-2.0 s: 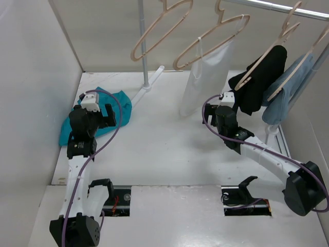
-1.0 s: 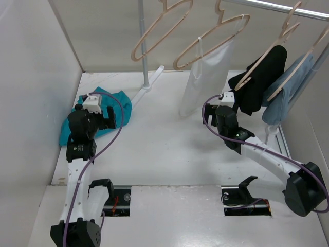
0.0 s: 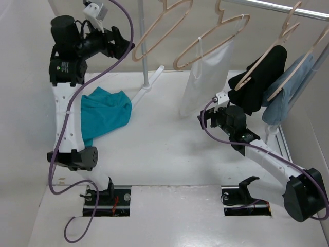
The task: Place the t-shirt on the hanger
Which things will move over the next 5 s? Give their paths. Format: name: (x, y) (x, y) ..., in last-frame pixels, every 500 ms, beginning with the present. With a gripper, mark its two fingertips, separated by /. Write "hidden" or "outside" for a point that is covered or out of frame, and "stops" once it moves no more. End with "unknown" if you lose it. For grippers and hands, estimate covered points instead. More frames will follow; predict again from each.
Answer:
beige plastic hanger: (163, 24) (162, 26) (164, 24) (165, 24) (165, 22) (163, 22) (168, 20) (166, 19) (154, 25) (136, 78) (130, 102)
robot's left gripper: (118, 35)/(134, 44) (145, 26)/(160, 37) (146, 32)/(156, 37) (144, 31)/(157, 39) (148, 28)/(164, 42) (139, 10)/(160, 28) (159, 36)/(161, 38) (154, 33)/(155, 33) (142, 38)/(143, 39) (123, 95)/(125, 96) (122, 116)/(123, 117)
robot's right gripper: (198, 116)/(213, 108) (201, 121)/(216, 113) (201, 120)/(217, 113) (201, 120)/(217, 113) (201, 121)/(216, 113) (198, 123)/(213, 115) (199, 122)/(214, 114) (200, 123)/(214, 115) (195, 124)/(209, 115) (179, 120)/(194, 109) (150, 108)/(165, 103)

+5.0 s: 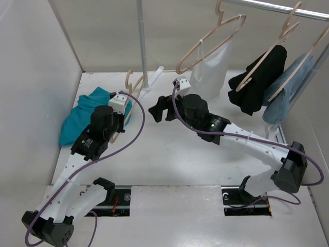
beige plastic hanger: (130, 102) (129, 103) (127, 111) (126, 103) (144, 121) (159, 133) (180, 126) (183, 127) (187, 125) (197, 124) (201, 132)
teal t-shirt: (95, 116) (95, 116) (95, 116) (95, 116) (95, 116) (95, 116) (95, 116) (95, 116) (101, 121) (125, 140) (132, 142)
robot's left gripper: (122, 116)/(123, 117) (124, 117)/(125, 118) (125, 119)/(127, 120) (125, 120)/(132, 124) (128, 123)/(141, 141) (124, 113)/(139, 125) (115, 108)/(129, 117) (122, 116)/(126, 119) (128, 127)/(129, 128) (157, 141)/(158, 142) (155, 121)/(155, 122)
robot's right gripper: (150, 108)/(165, 103) (123, 107)/(138, 107) (119, 106)/(132, 107) (123, 111)/(124, 111) (145, 133)/(145, 133) (161, 140)/(162, 140) (183, 132)/(183, 132) (185, 134)/(186, 134) (188, 133)/(189, 133) (195, 133)/(196, 132) (204, 140)/(204, 139)

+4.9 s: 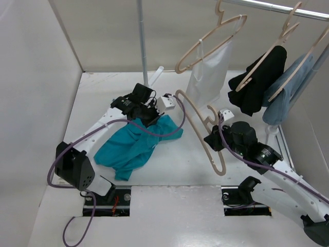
beige plastic hanger: (203, 130) (192, 144) (189, 148) (189, 148) (186, 150) (178, 149) (172, 142) (180, 142) (191, 147) (193, 145) (186, 147)
teal t-shirt: (132, 142) (132, 142) (132, 142) (132, 142) (132, 142) (131, 141) (130, 135) (130, 132) (132, 133) stops
robot's left gripper: (156, 122)/(156, 123) (142, 115)/(147, 120) (143, 116)/(149, 121) (140, 126)/(145, 130) (142, 127)/(143, 127) (145, 119)/(145, 120) (148, 119)/(149, 119) (147, 106)/(147, 107) (150, 116)/(151, 117) (152, 117)/(153, 118) (153, 110)/(154, 111)
robot's right gripper: (204, 138)/(204, 138) (194, 155)/(194, 154) (193, 155)/(193, 155) (192, 156)/(193, 155) (191, 156)/(191, 156) (182, 159)/(182, 158) (172, 147)/(172, 147) (179, 150)/(180, 150) (196, 155)/(197, 155) (194, 152)/(195, 152) (189, 155)/(189, 154)

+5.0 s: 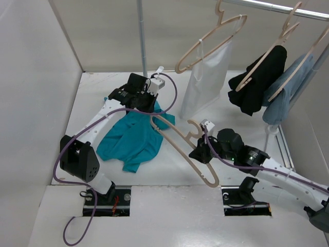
beige plastic hanger: (186, 147) (179, 143) (176, 136) (169, 127) (171, 130) (171, 132) (171, 137) (169, 139) (170, 139) (161, 144) (155, 150)
teal t-shirt: (134, 133) (134, 134) (135, 133) (142, 131) (142, 130) (142, 133) (142, 136) (142, 138) (142, 138) (140, 144) (139, 145)
robot's left gripper: (153, 110)/(154, 111) (152, 113)/(152, 113) (155, 121)/(156, 121) (160, 134)/(160, 135) (148, 111)/(154, 131) (162, 103)/(161, 125) (159, 122)/(158, 124) (158, 125)/(157, 130) (158, 127)/(157, 134) (149, 133)/(147, 140) (147, 135)/(145, 142)
robot's right gripper: (188, 155)/(189, 154) (181, 151)/(182, 151) (180, 142)/(181, 141) (169, 131)/(170, 130) (173, 134)/(173, 133) (171, 137)/(171, 136) (173, 139)/(173, 138) (171, 141)/(172, 141) (171, 142)/(171, 141) (170, 139)/(179, 126) (168, 145)/(178, 136)

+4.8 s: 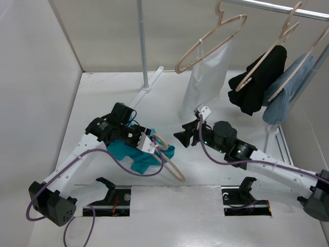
beige plastic hanger: (155, 150) (156, 149) (150, 136) (149, 130) (154, 133) (160, 133) (162, 132) (162, 131) (163, 131) (167, 131) (172, 131)
teal t-shirt: (139, 145) (138, 146) (137, 144) (142, 142) (150, 144) (155, 145) (155, 145) (155, 145) (155, 144) (155, 144) (158, 145)
robot's left gripper: (147, 136)/(145, 142) (147, 135)/(145, 142) (144, 128)/(143, 135) (134, 113)/(135, 119) (149, 123)/(148, 130) (151, 123)/(152, 129) (154, 122)/(154, 129) (154, 122)/(154, 129) (151, 120)/(152, 126) (149, 114)/(151, 121) (148, 113)/(150, 119)
robot's right gripper: (173, 134)/(181, 126) (167, 152)/(176, 144) (171, 150)/(171, 150) (187, 145)/(187, 145) (178, 129)/(178, 129) (186, 138)/(192, 129) (178, 137)/(182, 131) (168, 138)/(171, 132) (168, 134)/(168, 134) (178, 135)/(178, 135) (181, 135)/(182, 135)

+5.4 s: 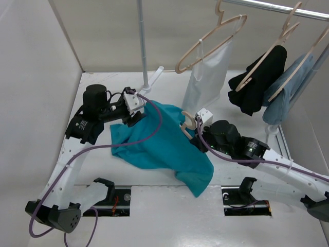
beige plastic hanger: (180, 131) (182, 130) (181, 114) (182, 110) (182, 112) (181, 116) (187, 120) (197, 122) (191, 125) (181, 129) (176, 133)
teal t-shirt: (162, 143) (166, 143) (166, 127) (170, 124) (170, 124) (168, 124) (165, 120) (171, 133) (174, 142) (173, 146) (171, 148)
robot's left gripper: (142, 101)/(147, 114) (142, 121)/(148, 133) (146, 129)/(155, 143) (141, 131)/(148, 140) (141, 95)/(154, 107) (140, 93)/(140, 93) (136, 85)/(136, 86) (131, 125)/(131, 126) (132, 134)/(133, 152) (139, 99)/(145, 123) (147, 103)/(151, 126)
robot's right gripper: (190, 140)/(190, 140) (191, 142)/(192, 141) (191, 124)/(191, 123) (194, 119)/(194, 119) (193, 122)/(193, 122) (191, 127)/(192, 126) (195, 130)/(196, 130) (209, 130)/(209, 130) (205, 132)/(205, 132) (187, 139)/(187, 138) (177, 128)/(178, 128)

